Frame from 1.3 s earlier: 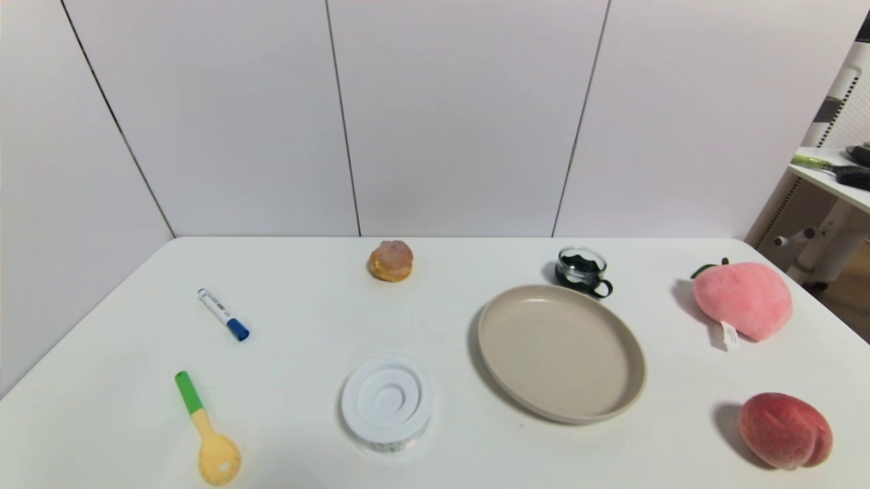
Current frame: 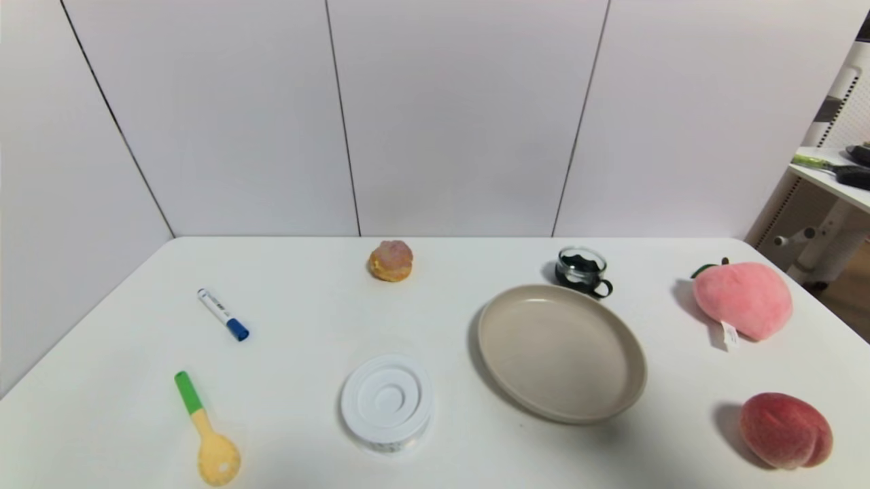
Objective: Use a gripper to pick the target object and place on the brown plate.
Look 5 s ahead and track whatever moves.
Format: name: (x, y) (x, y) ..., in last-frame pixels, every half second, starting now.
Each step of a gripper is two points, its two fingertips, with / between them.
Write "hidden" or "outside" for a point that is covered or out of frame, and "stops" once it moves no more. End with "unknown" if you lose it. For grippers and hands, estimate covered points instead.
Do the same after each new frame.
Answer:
robot's right gripper: outside (591, 2)/outside (405, 193)/(466, 153) (395, 315)/(443, 267) (398, 377)/(435, 320) (382, 388)/(417, 329) (378, 391)/(411, 331) (380, 393)/(412, 333) (381, 395)/(412, 334) (389, 381)/(407, 346) (393, 369)/(401, 353)

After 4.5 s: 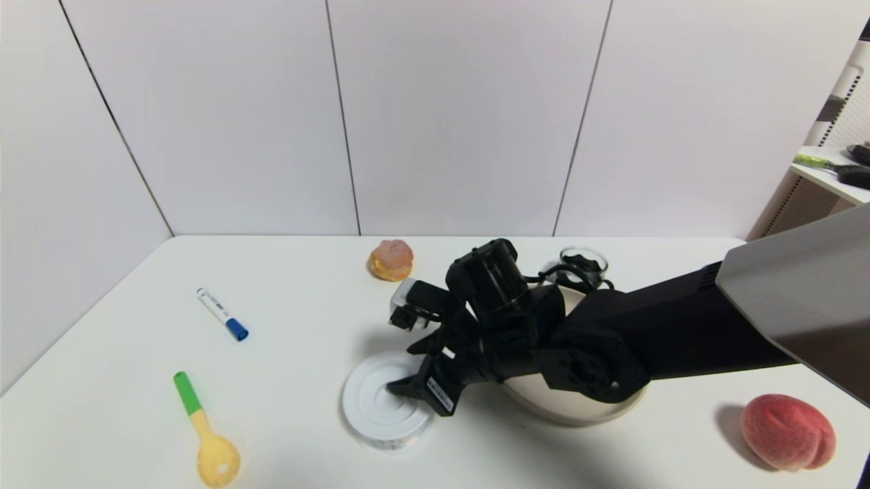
white round plastic container: (389, 401) (391, 387) (394, 374) (440, 314) (491, 253) (532, 293) (572, 334) (586, 355) (582, 363) (579, 369) (579, 369)
robot's right gripper: (390, 380)/(406, 347) (393, 369)/(401, 353) (406, 326)/(407, 325) (438, 276)/(439, 275) (493, 215)/(494, 214) (551, 242)/(552, 240) (597, 308)/(598, 307) (587, 306)/(602, 291) (610, 225)/(650, 200) (791, 228)/(852, 204) outside

